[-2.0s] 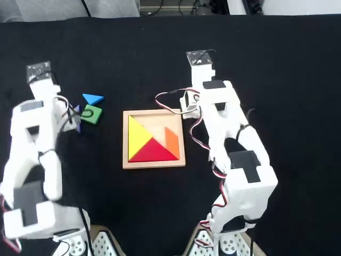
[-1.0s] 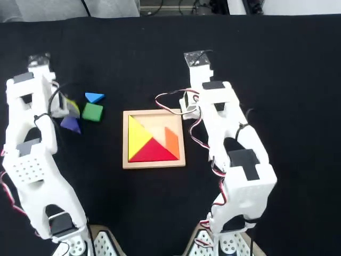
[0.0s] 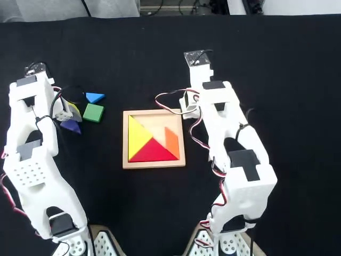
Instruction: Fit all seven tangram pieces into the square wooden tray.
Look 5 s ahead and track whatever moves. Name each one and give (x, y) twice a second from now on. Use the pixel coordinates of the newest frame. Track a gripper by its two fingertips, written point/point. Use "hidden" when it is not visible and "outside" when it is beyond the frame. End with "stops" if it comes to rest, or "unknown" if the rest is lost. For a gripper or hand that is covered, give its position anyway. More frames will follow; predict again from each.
purple triangle: (71, 123) (72, 123) (72, 123) (72, 123) (67, 117) (91, 107) (133, 103) (159, 114) hidden hidden hidden
left gripper: (81, 121)/(61, 124) (80, 120)/(63, 122) (80, 120)/(63, 122) (80, 120)/(64, 122) (75, 113)/(59, 115) (96, 107)/(84, 104) (135, 107)/(129, 97) (159, 119)/(160, 109) (160, 121)/(161, 110) (156, 113)/(154, 102) (150, 98)/(140, 87)
right gripper: (199, 114)/(208, 113) (199, 114)/(208, 113) (199, 114)/(208, 113) (199, 114)/(208, 113) (199, 114)/(208, 113) (215, 111)/(224, 111) (238, 106)/(247, 109) (251, 105)/(259, 109) stops

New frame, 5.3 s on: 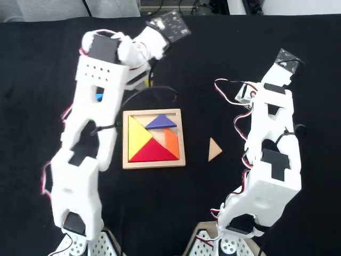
purple triangle: (161, 123) (161, 123) (161, 123) (161, 123) (161, 122) (164, 121) (167, 121) stops
left gripper: (146, 89)/(132, 78) (143, 105)/(129, 97) (151, 111)/(138, 104) (159, 118)/(147, 111) (164, 123)/(153, 117) (163, 125)/(153, 119) (163, 123)/(153, 117) (163, 120)/(153, 114) (163, 120)/(152, 114) (161, 121)/(151, 115) (159, 121)/(149, 116)

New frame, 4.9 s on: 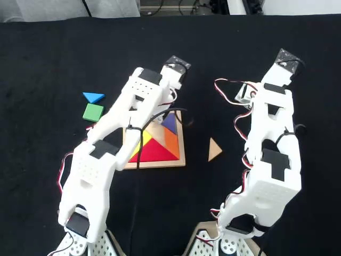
left gripper: (160, 122)/(150, 116) (155, 118)/(145, 113) (150, 114)/(140, 110) (145, 111)/(135, 106) (112, 108)/(98, 106) (90, 105)/(75, 106) (86, 104)/(74, 106) (84, 107)/(75, 109) stops
right gripper: (251, 106)/(260, 110) (251, 106)/(260, 110) (251, 106)/(260, 110) (251, 106)/(260, 110) (235, 107)/(244, 110) (223, 108)/(233, 109) (220, 109)/(229, 110) stops

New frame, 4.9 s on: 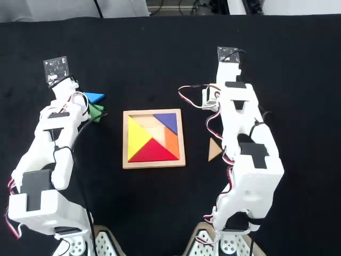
small tan triangle: (214, 150) (214, 150) (214, 150) (214, 150) (214, 150) (214, 150) (214, 150) (214, 150) (214, 150) (218, 155) (222, 160)
right gripper: (218, 109)/(228, 110) (218, 109)/(228, 110) (218, 109)/(228, 110) (218, 110)/(228, 111) (221, 112)/(231, 113) (223, 125)/(235, 125) (222, 135)/(235, 134) (213, 140)/(227, 137) (209, 144)/(225, 140) (215, 149)/(231, 146) (224, 154)/(239, 152)

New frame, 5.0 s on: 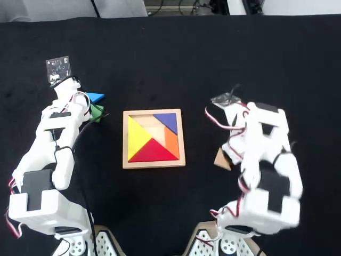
right gripper: (224, 154)/(239, 152) (223, 161)/(240, 156) (218, 163)/(236, 156) (220, 162)/(236, 155) (215, 163)/(230, 155) (215, 166)/(228, 157) (217, 165)/(229, 157) (219, 165)/(229, 157) (217, 158)/(227, 151) (210, 144)/(220, 137) (191, 130)/(201, 125)

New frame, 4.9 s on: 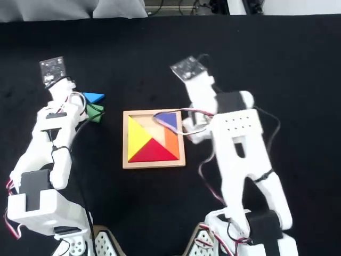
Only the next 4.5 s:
small tan triangle: hidden (170, 131) (161, 134) stops
left gripper: (82, 109)/(73, 111) (60, 110)/(53, 114) (55, 110)/(48, 116) stops
right gripper: (204, 132)/(214, 125) (163, 132)/(174, 127) (156, 133)/(167, 130) (155, 132)/(167, 131) (155, 133)/(168, 133) (150, 134)/(164, 133) (148, 133)/(163, 132) (146, 123)/(160, 119) (150, 128)/(163, 124) (150, 128)/(163, 124)

